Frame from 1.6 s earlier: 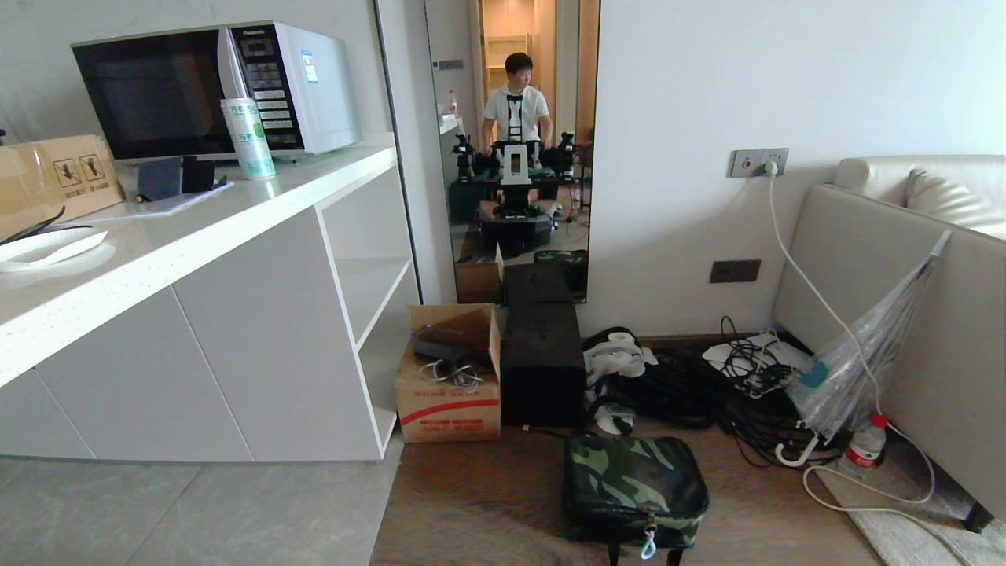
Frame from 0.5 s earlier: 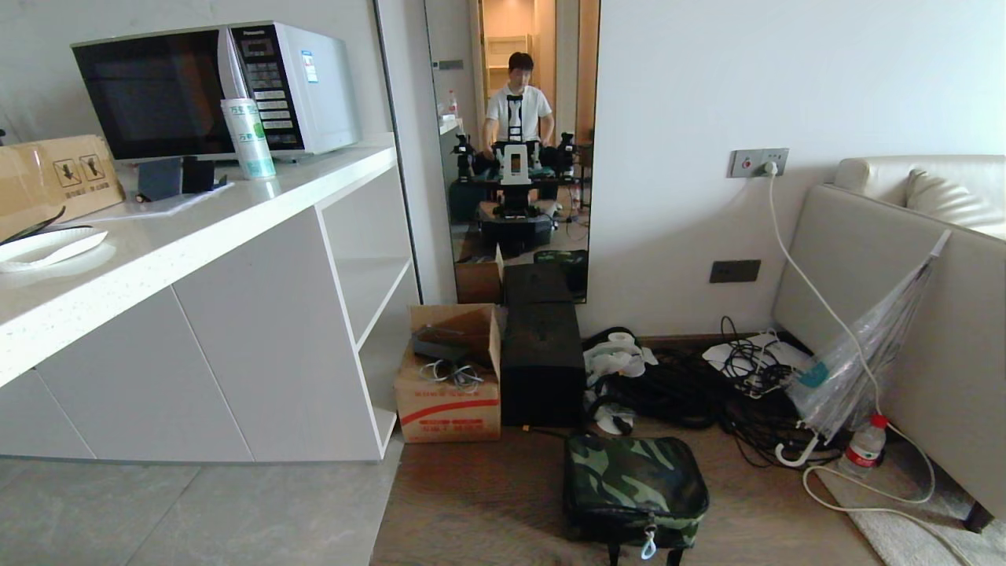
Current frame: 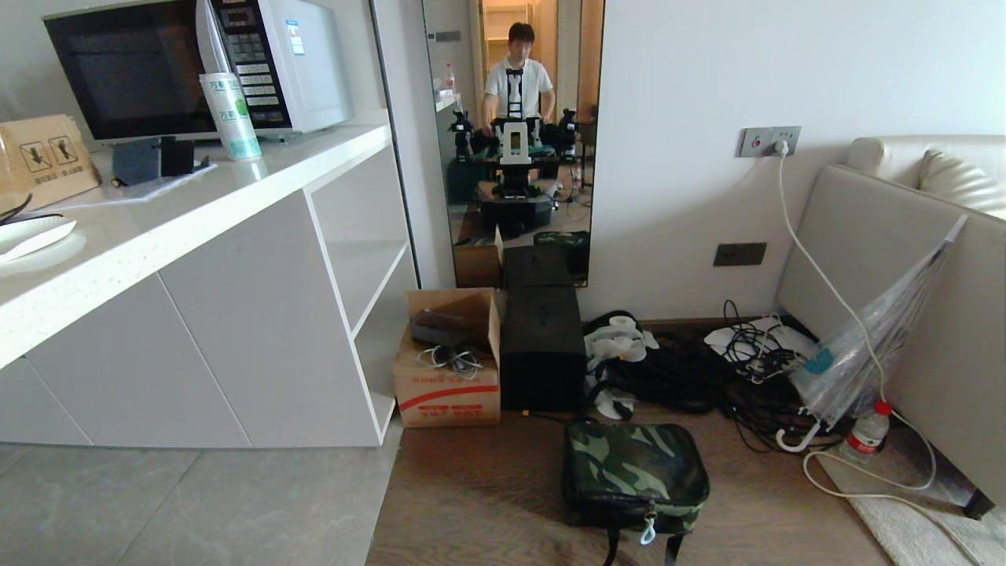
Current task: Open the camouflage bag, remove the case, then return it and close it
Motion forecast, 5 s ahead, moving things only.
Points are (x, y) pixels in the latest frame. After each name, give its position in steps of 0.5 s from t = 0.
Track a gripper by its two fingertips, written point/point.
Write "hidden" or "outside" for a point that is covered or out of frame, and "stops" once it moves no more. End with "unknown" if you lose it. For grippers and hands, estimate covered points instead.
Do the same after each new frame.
camouflage bag: (635, 476) (636, 451) (638, 426) (643, 404) (647, 381) (653, 358) (660, 335) (669, 315) (681, 297) (686, 291) (687, 291)
zipper pull with light blue loop: (648, 530) (648, 506) (649, 481) (651, 460) (654, 439) (659, 419) (664, 400) (670, 383) (680, 367) stops

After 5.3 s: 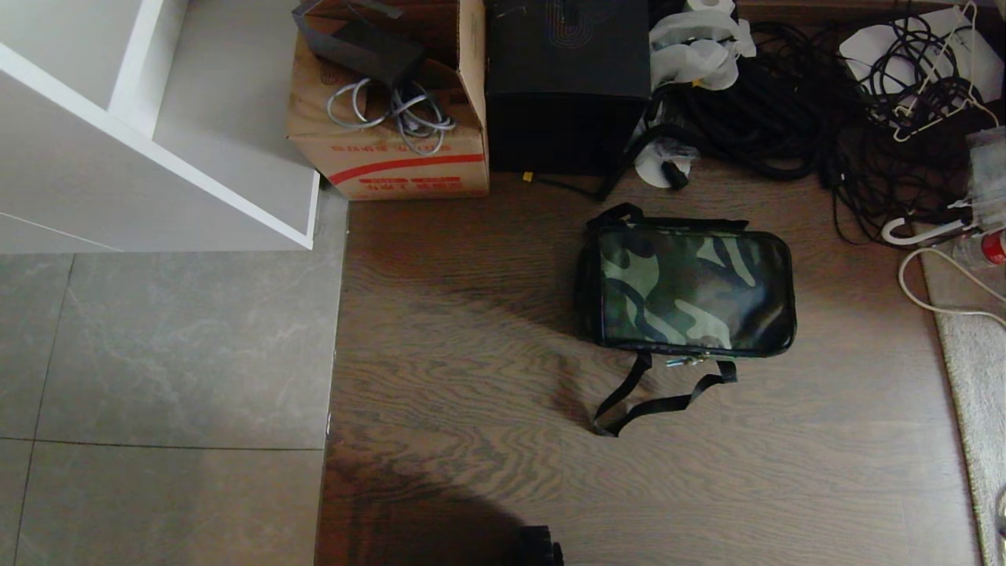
robot's right gripper: outside (813, 386)/(815, 386) (741, 370)/(769, 378) (691, 381)/(734, 395) (666, 355)/(711, 368) (660, 351)/(708, 359) (663, 347)/(712, 352) (677, 343)/(716, 348) (695, 345)/(697, 345) (702, 352)/(703, 352) (715, 349)/(717, 349)

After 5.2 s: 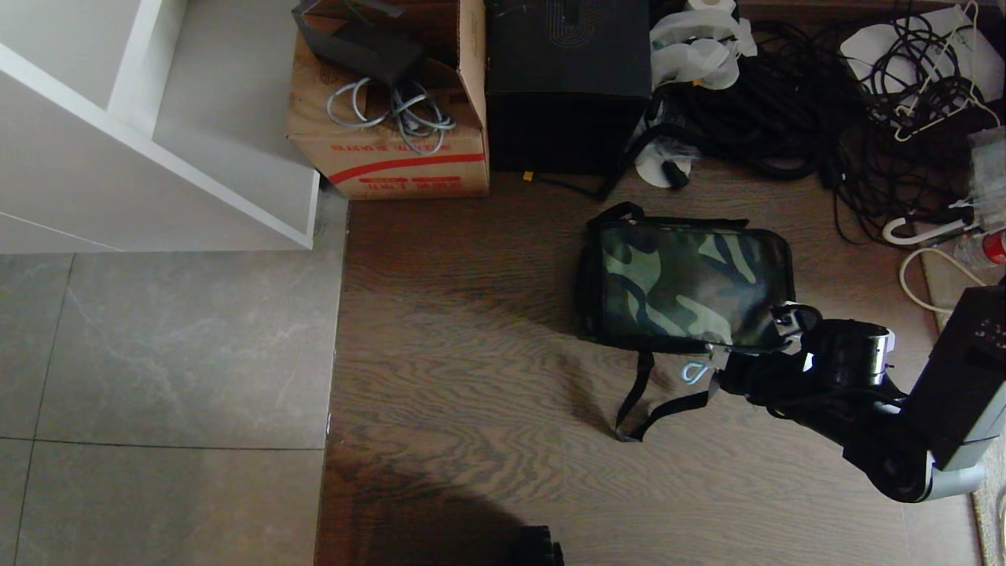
zipper pull with light blue loop: (698, 368) (704, 373) (719, 384) (736, 386) (758, 387) (773, 389) (782, 391) (775, 385) (770, 378) (766, 371) (765, 369)
robot's right gripper: (716, 347)/(718, 347) (723, 346)/(724, 347) (734, 370)/(736, 370) (758, 359)/(760, 359) (781, 362)/(782, 362) (796, 365)/(798, 364) (806, 367)/(808, 366) (798, 384)/(808, 381) (784, 404)/(812, 390) (816, 369)/(853, 361) (822, 326)/(862, 335)

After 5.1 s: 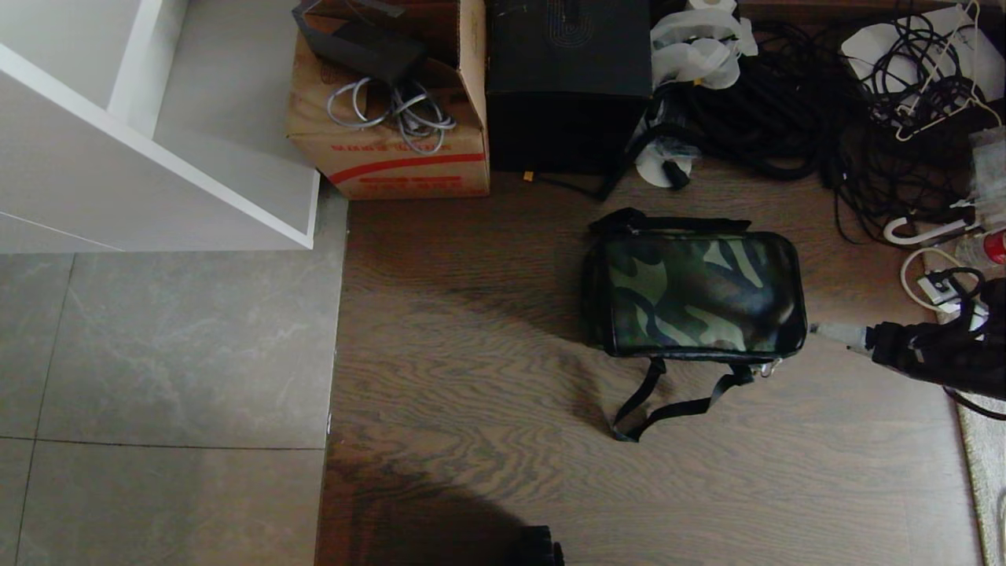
camouflage bag: (693, 296) (693, 296) (692, 299) (669, 300) stops
zipper pull with light blue loop: (765, 369) (765, 370) (761, 374) (713, 392) (712, 388) stops
robot's right gripper: (819, 322)/(858, 332) (789, 297)/(821, 318) (749, 295)/(773, 323) (715, 301)/(737, 338) (729, 309)/(756, 340) (757, 402)/(800, 401) (758, 424)/(799, 403) (728, 425)/(766, 403) (697, 398)/(737, 394) (693, 383)/(731, 379) (709, 382)/(721, 380)

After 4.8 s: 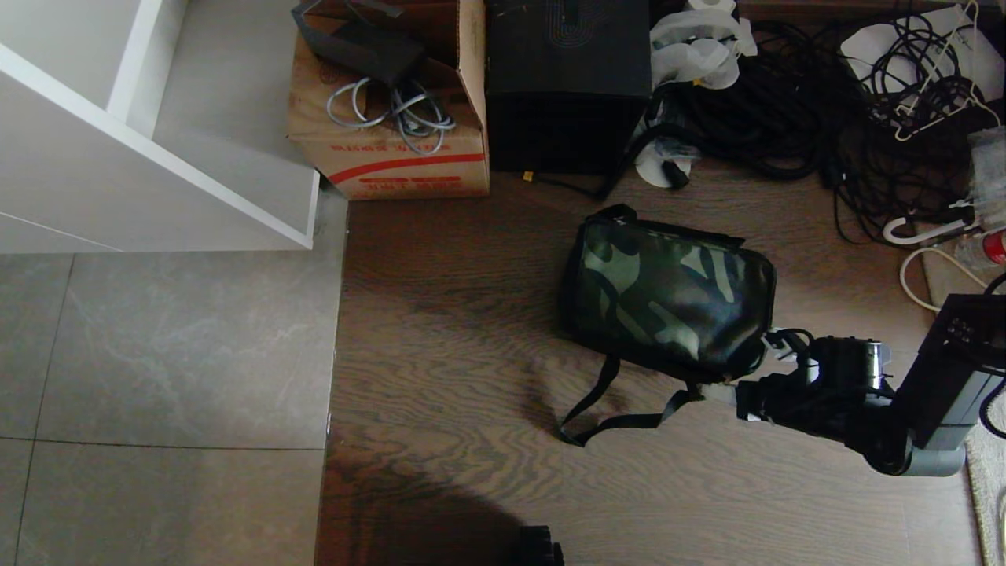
zipper pull with light blue loop: (709, 387) (701, 384) (725, 382) (736, 382) (765, 376) (769, 373) (761, 375) (749, 378) (737, 380) stops
robot's right gripper: (703, 381)/(726, 379) (718, 380)/(719, 380) (742, 377)/(743, 376) (762, 378)/(764, 377) (782, 375)/(783, 374) (790, 370)/(791, 369) (789, 378)/(797, 376) (775, 401)/(804, 391) (750, 398)/(784, 380) (733, 385)/(768, 364) (738, 376)/(755, 365)

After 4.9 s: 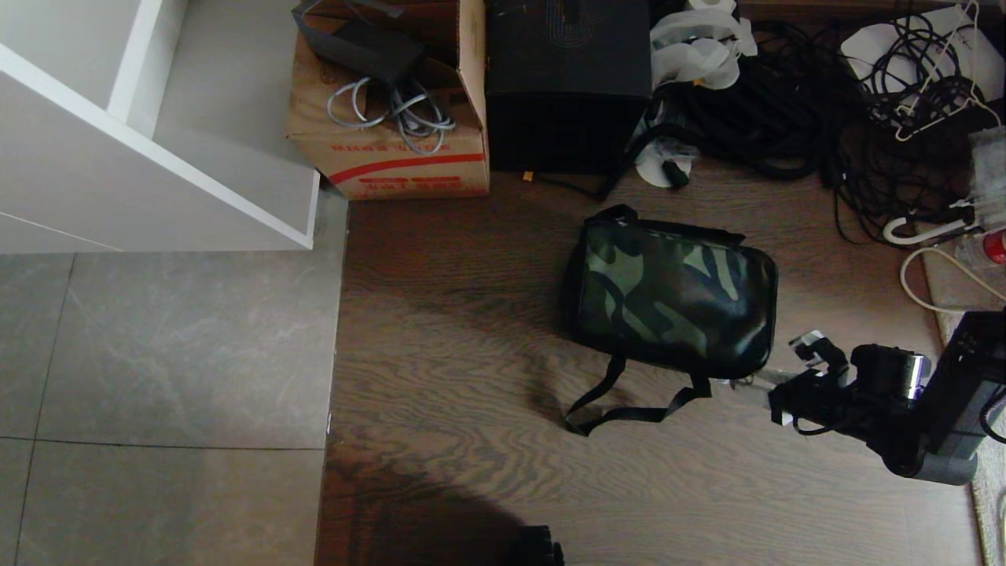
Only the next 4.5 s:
robot's right gripper: (737, 380)/(759, 366) (746, 372)/(747, 372) (775, 380)/(776, 379) (784, 398)/(785, 398) (759, 405)/(760, 405) (722, 409)/(734, 393) (706, 402)/(728, 371) (715, 391)/(743, 356) (726, 384)/(754, 353) (738, 371)/(740, 369)

